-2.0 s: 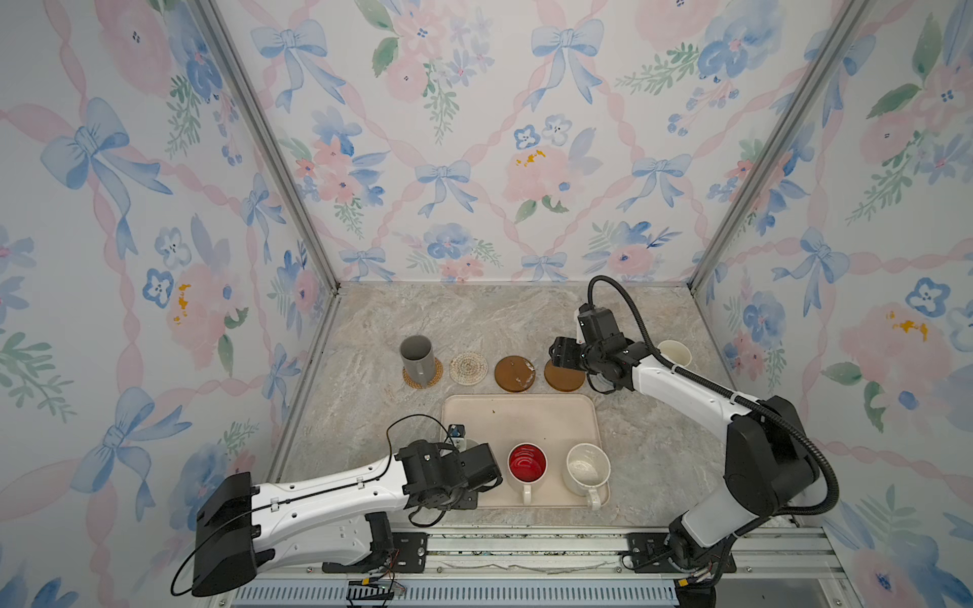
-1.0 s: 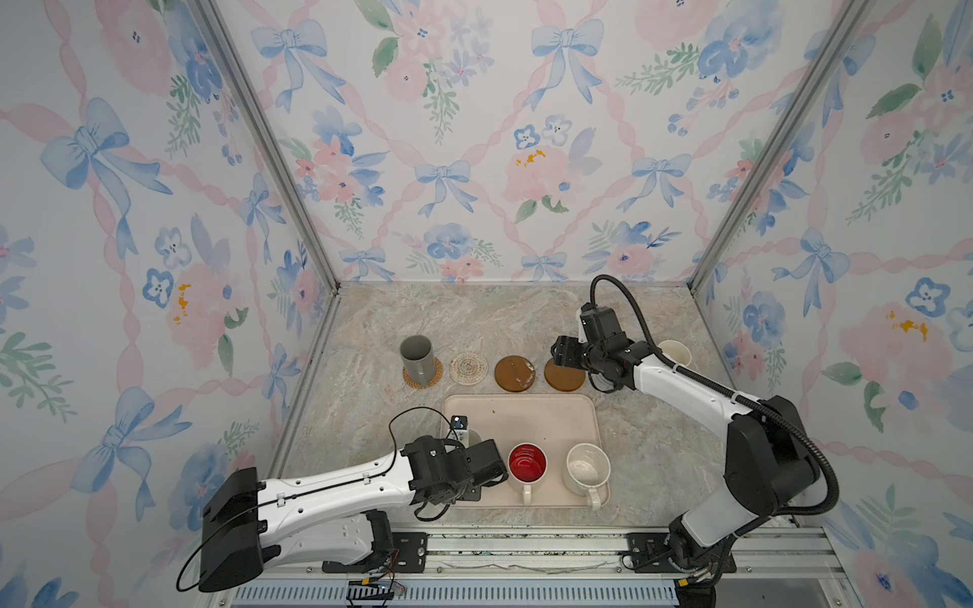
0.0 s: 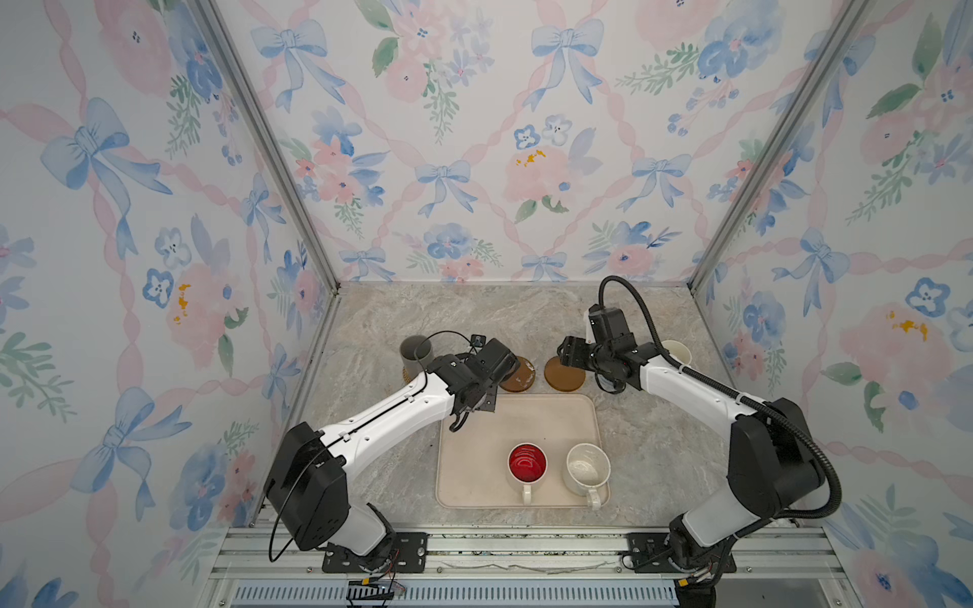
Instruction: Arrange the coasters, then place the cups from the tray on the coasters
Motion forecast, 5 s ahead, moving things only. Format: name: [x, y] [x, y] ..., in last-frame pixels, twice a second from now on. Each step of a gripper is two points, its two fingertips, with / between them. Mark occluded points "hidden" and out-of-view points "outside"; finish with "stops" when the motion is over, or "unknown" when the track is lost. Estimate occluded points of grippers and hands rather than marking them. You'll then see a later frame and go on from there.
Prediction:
robot's left gripper: [470, 393]/[474, 394] [466, 379]/[469, 380] [464, 374]/[467, 375] [464, 375]/[466, 375] [463, 376]/[467, 376] [460, 374]/[472, 375] [451, 354]/[466, 354] [454, 340]/[470, 337] [474, 343]/[490, 341] stops
robot's right gripper: [559, 350]/[582, 356] [562, 350]/[586, 356] [562, 350]/[586, 356] [563, 350]/[587, 356] [563, 350]/[587, 356] [563, 350]/[587, 356] [566, 352]/[591, 357] [559, 386]/[586, 380] [565, 454]/[591, 443] [578, 475]/[609, 467] [589, 493]/[618, 487]

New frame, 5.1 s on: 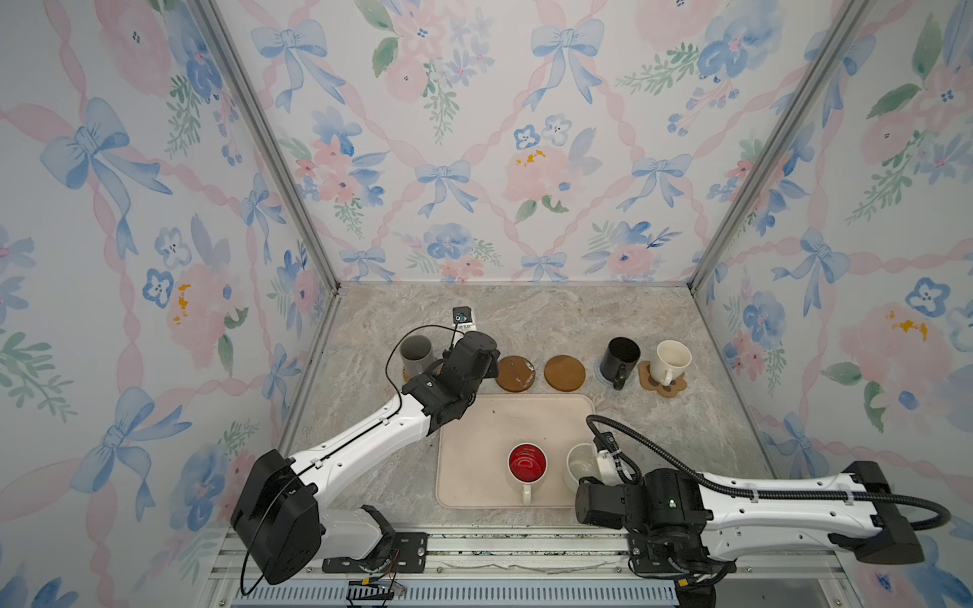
white speckled mug: [587, 471] [587, 471] [587, 471] [585, 468] [585, 456] [591, 420] [579, 391] [572, 372] [570, 367] stops
robot's right gripper: [585, 495]/[614, 488] [576, 502]/[604, 496] [581, 497]/[600, 494] [588, 496]/[595, 494] [590, 482]/[597, 480] [594, 448]/[601, 447] [583, 415]/[589, 414] [574, 389]/[581, 388] [572, 377]/[578, 377] stops

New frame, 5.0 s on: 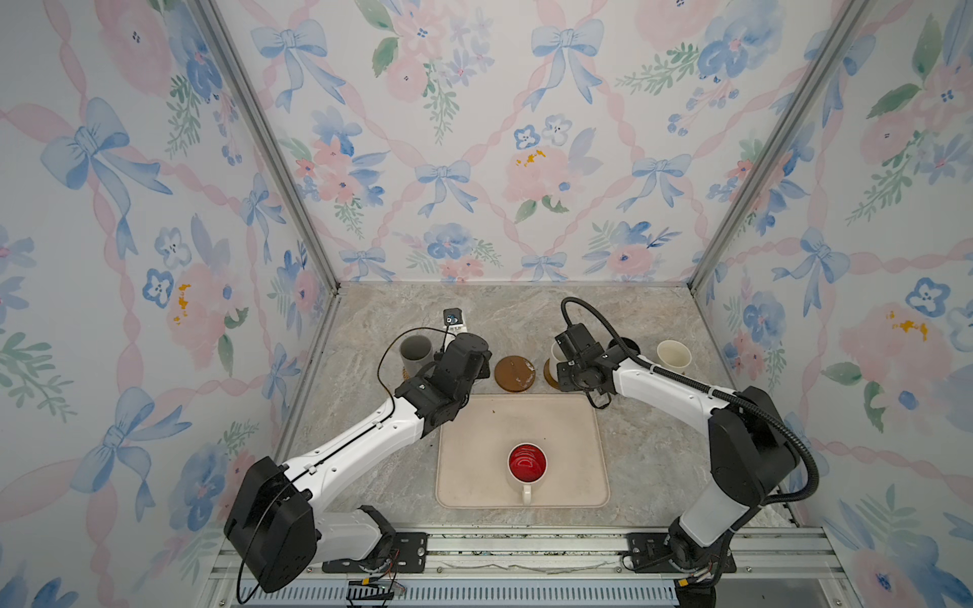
robot's left gripper: [461, 345]/[478, 344] [460, 345]/[477, 344] [459, 346]/[477, 344] [459, 346]/[477, 344] [460, 346]/[478, 345] [470, 350]/[493, 350] [483, 386]/[507, 389] [496, 437]/[517, 445] [509, 480]/[530, 491] [508, 496]/[530, 505] [518, 493]/[535, 499]
robot's right gripper: [569, 377]/[575, 376] [569, 377]/[575, 376] [568, 378]/[575, 378] [561, 380]/[580, 379] [560, 369]/[590, 368] [551, 330]/[586, 331] [548, 341]/[582, 343] [557, 347]/[591, 350] stops

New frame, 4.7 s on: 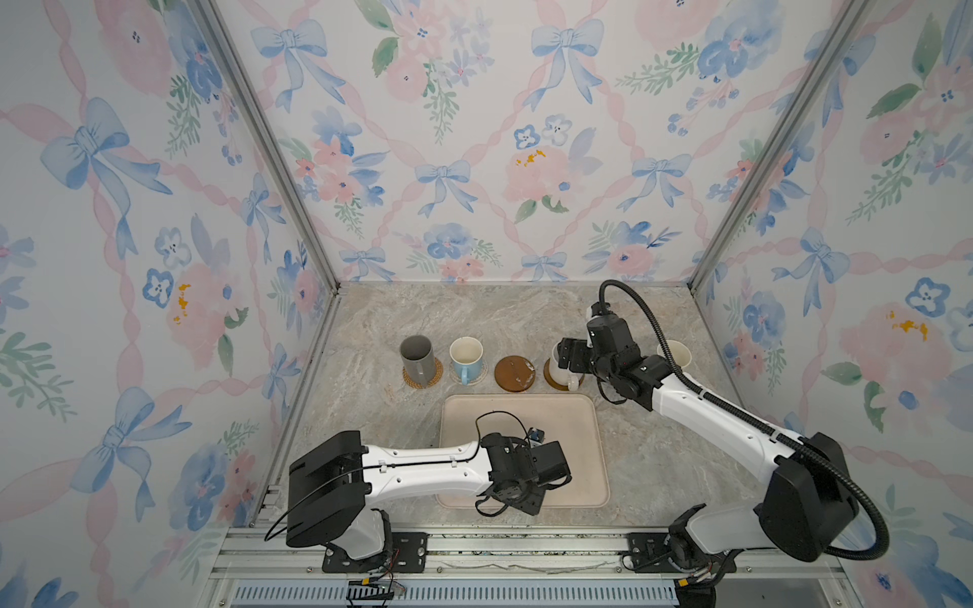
robot's left gripper: [514, 493]/[534, 501] [519, 492]/[531, 497] [509, 490]/[520, 493] [512, 486]/[516, 487] [513, 480]/[517, 481] [519, 433]/[523, 434] [513, 393]/[517, 394] [512, 389]/[515, 390] stops

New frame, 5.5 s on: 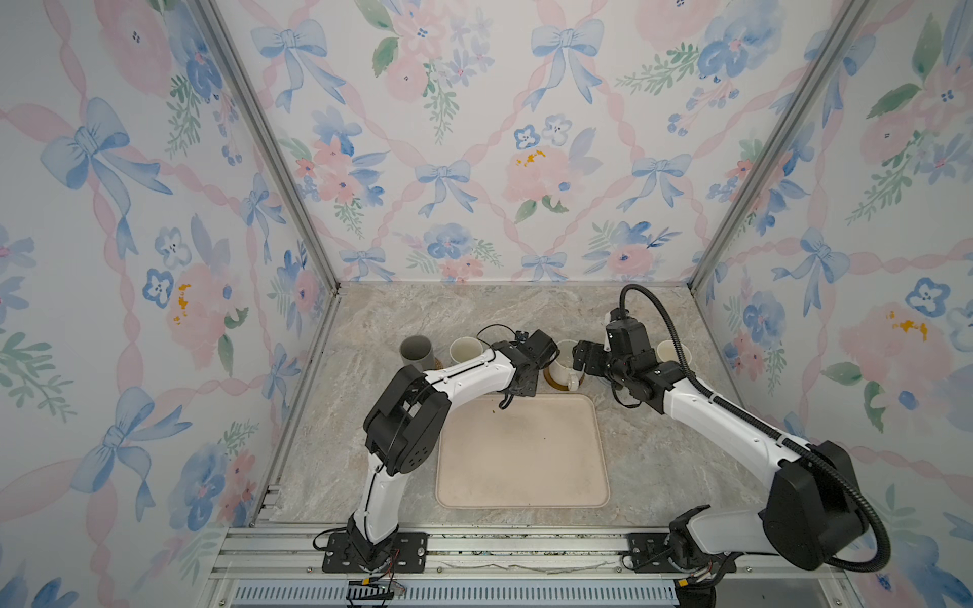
robot's left gripper: [510, 384]/[518, 385] [503, 380]/[519, 382] [467, 356]/[500, 359] [400, 362]/[442, 360] [361, 376]/[402, 366] [363, 377]/[403, 370] [367, 375]/[407, 370] [374, 382]/[414, 379] stops
robot's right gripper: [574, 350]/[607, 357] [574, 349]/[607, 356] [575, 351]/[610, 358] [608, 346]/[647, 350] [627, 359]/[666, 362] [627, 359]/[664, 363] [627, 358]/[663, 361] [625, 359]/[661, 360] stops

